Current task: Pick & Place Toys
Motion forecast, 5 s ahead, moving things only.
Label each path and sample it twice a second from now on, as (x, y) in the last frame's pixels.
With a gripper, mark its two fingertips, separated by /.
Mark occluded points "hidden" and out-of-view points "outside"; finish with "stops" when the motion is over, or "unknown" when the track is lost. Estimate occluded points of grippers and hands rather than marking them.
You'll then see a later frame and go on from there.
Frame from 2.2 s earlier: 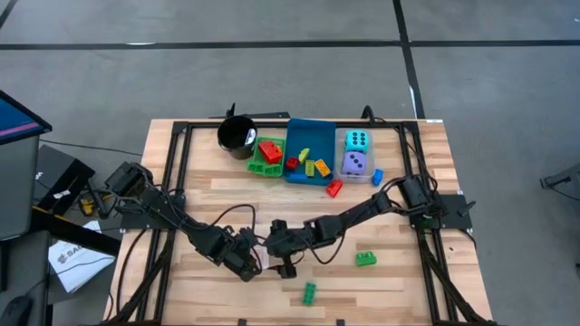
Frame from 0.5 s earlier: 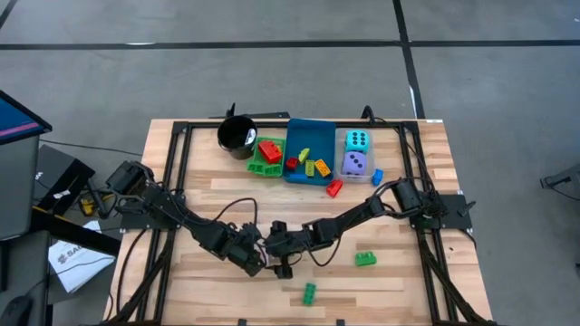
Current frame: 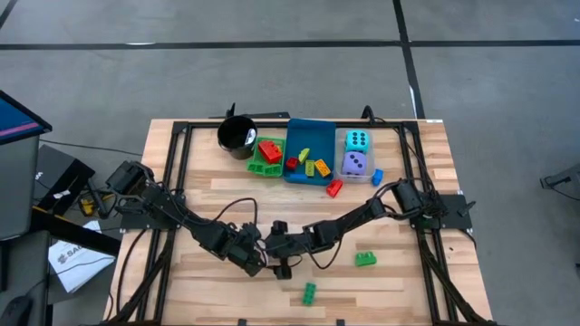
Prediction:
pink and white card pack: (264, 254) (259, 256) (253, 259) (252, 262) (254, 254) (252, 219) (247, 167) (242, 116) (243, 123) (244, 127) (248, 148)
robot's left gripper: (250, 247)/(256, 255) (245, 252)/(251, 261) (234, 237)/(240, 243) (232, 235)/(237, 240) (231, 233)/(235, 238) (208, 215)/(214, 222) (204, 210)/(208, 216) (209, 207)/(213, 212) (213, 190)/(218, 194) (206, 167)/(213, 167) (206, 161)/(215, 158)
robot's right gripper: (264, 266)/(263, 241) (264, 266)/(264, 242) (261, 266)/(261, 242) (254, 277)/(252, 255) (267, 275)/(265, 256) (261, 215)/(267, 194) (265, 144)/(276, 130) (241, 127)/(250, 112) (243, 134)/(252, 119) (245, 138)/(254, 120) (250, 160)/(258, 141)

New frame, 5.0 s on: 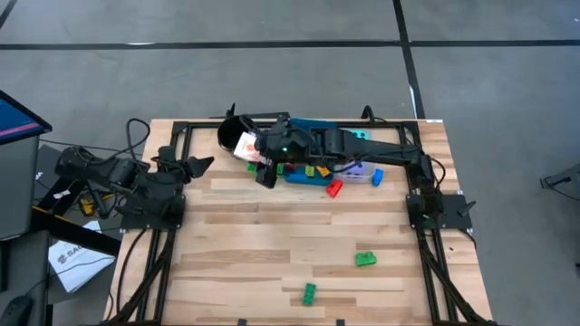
pink and white card pack: (248, 148) (246, 158) (245, 166) (245, 169) (244, 170) (242, 165) (240, 156) (237, 148) (232, 136) stops
robot's left gripper: (206, 161)/(215, 158) (225, 165)/(227, 160) (245, 173)/(249, 169) (247, 164)/(249, 162) (249, 165)/(249, 165) (244, 164)/(244, 164) (232, 147)/(232, 147) (232, 142)/(234, 142) (229, 135)/(232, 134) (224, 126)/(228, 125) (224, 125)/(233, 123)
robot's right gripper: (250, 160)/(258, 141) (250, 172)/(255, 151) (249, 179)/(252, 158) (249, 181)/(252, 159) (249, 178)/(252, 157) (268, 173)/(273, 148) (305, 167)/(314, 148) (316, 177)/(325, 163) stops

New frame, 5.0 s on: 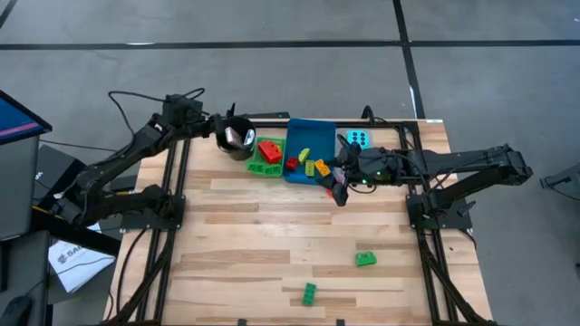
robot's left gripper: (224, 125)/(233, 123) (238, 144)/(240, 147) (263, 174)/(266, 181) (289, 176)/(293, 181) (291, 183)/(296, 188) (291, 181)/(295, 187) (291, 181)/(295, 187) (291, 181)/(295, 187) (291, 181)/(295, 187) (282, 176)/(287, 181) (240, 151)/(245, 154)
robot's right gripper: (315, 181)/(323, 164) (320, 180)/(328, 165) (359, 226)/(368, 211) (376, 252)/(379, 233) (367, 276)/(366, 256) (359, 268)/(359, 249) (364, 269)/(363, 250) (365, 270)/(365, 252) (361, 267)/(362, 251) (356, 266)/(358, 257) (324, 226)/(329, 218)

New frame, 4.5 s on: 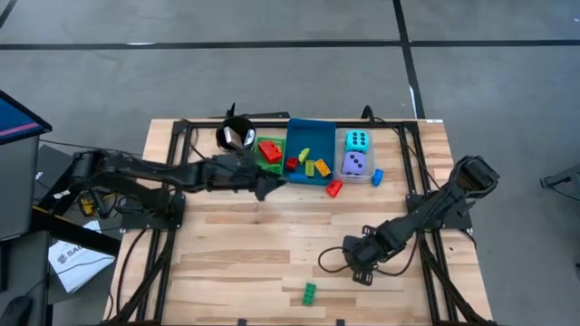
light green toy brick: hidden hidden (293, 148) (287, 152) (276, 158) (272, 164) (276, 167) (277, 166) (275, 169) (275, 172) (275, 175)
robot's left gripper: (282, 176)/(287, 181) (240, 151)/(245, 154) (241, 156)/(245, 159) (236, 144)/(242, 145) (246, 157)/(248, 150) (253, 162)/(255, 156) (266, 166)/(267, 160) (274, 167)/(275, 160) (279, 171)/(281, 165) (278, 176)/(280, 169) (277, 178)/(279, 174)
robot's right gripper: (356, 266)/(358, 257) (324, 226)/(329, 218) (289, 167)/(295, 159) (273, 138)/(277, 131) (261, 150)/(262, 140) (269, 173)/(271, 163) (270, 172)/(272, 162) (272, 171)/(274, 162) (271, 175)/(273, 166) stops

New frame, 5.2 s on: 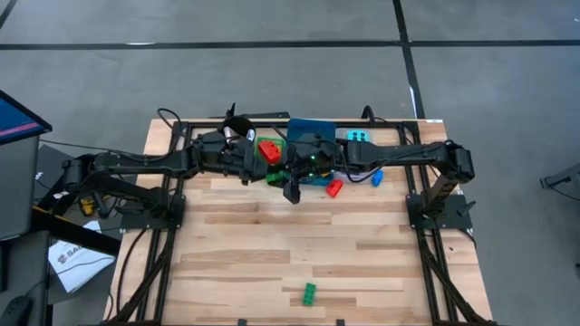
light green toy brick: (275, 176) (271, 167) (264, 159) stops
robot's left gripper: (278, 177)/(279, 174) (277, 177)/(279, 174) (266, 145)/(268, 144) (256, 146)/(260, 147) (259, 154)/(263, 155) (257, 152)/(266, 154) (258, 148)/(262, 152) (271, 160)/(274, 163) (269, 156)/(272, 158) stops
robot's right gripper: (269, 177)/(272, 165) (281, 167)/(284, 150) (308, 147)/(315, 130) (299, 155)/(306, 138) (296, 158)/(302, 141) (296, 158)/(303, 141) (343, 161)/(354, 146) (368, 182)/(384, 174) (361, 209)/(374, 199) (343, 206)/(353, 195) (328, 198)/(338, 191)

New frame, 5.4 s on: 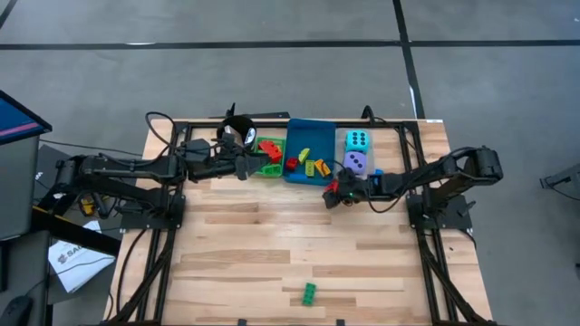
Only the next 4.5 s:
red toy brick: (333, 187) (329, 190) (311, 193) (297, 174) (286, 157) (273, 152) (262, 147) (257, 155) stops
robot's left gripper: (270, 155)/(272, 158) (270, 155)/(272, 158) (269, 153)/(272, 156) (269, 154)/(272, 156) (253, 144)/(255, 146) (235, 141)/(237, 142) (235, 144)/(239, 145) (238, 160)/(241, 157) (251, 160)/(253, 157) (249, 160)/(250, 158)
robot's right gripper: (323, 196)/(333, 192) (327, 193)/(327, 193) (308, 203)/(308, 203) (294, 177)/(294, 177) (295, 156)/(295, 156) (269, 152)/(269, 152) (263, 151)/(263, 151) (261, 163)/(261, 163) (257, 170)/(257, 170) (258, 167)/(258, 167)

